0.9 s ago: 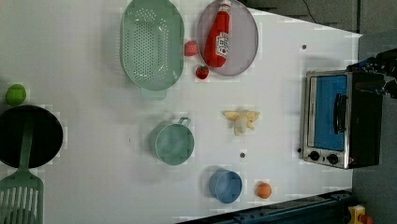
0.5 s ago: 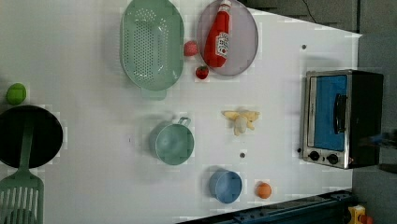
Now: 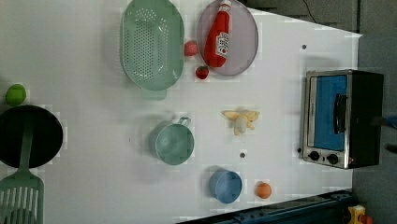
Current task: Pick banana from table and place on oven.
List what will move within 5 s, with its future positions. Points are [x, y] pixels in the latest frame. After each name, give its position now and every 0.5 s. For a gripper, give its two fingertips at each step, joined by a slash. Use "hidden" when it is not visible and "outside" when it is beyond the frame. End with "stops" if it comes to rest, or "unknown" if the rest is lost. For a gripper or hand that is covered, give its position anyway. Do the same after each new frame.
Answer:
peeled toy banana: [241, 120] [241, 120] [241, 120] [243, 118] [244, 117] [249, 117] [307, 108] [380, 99] [389, 114] [380, 127] [372, 123]
black two-finger gripper: [371, 121]/[386, 147] [292, 107]/[308, 127] [256, 109]/[271, 126] [250, 111]/[264, 125] [245, 113]/[257, 123] [244, 116]/[255, 123] [301, 106]/[316, 117] outside [381, 120]/[394, 132] [376, 122]/[389, 133] [376, 111]/[390, 126]

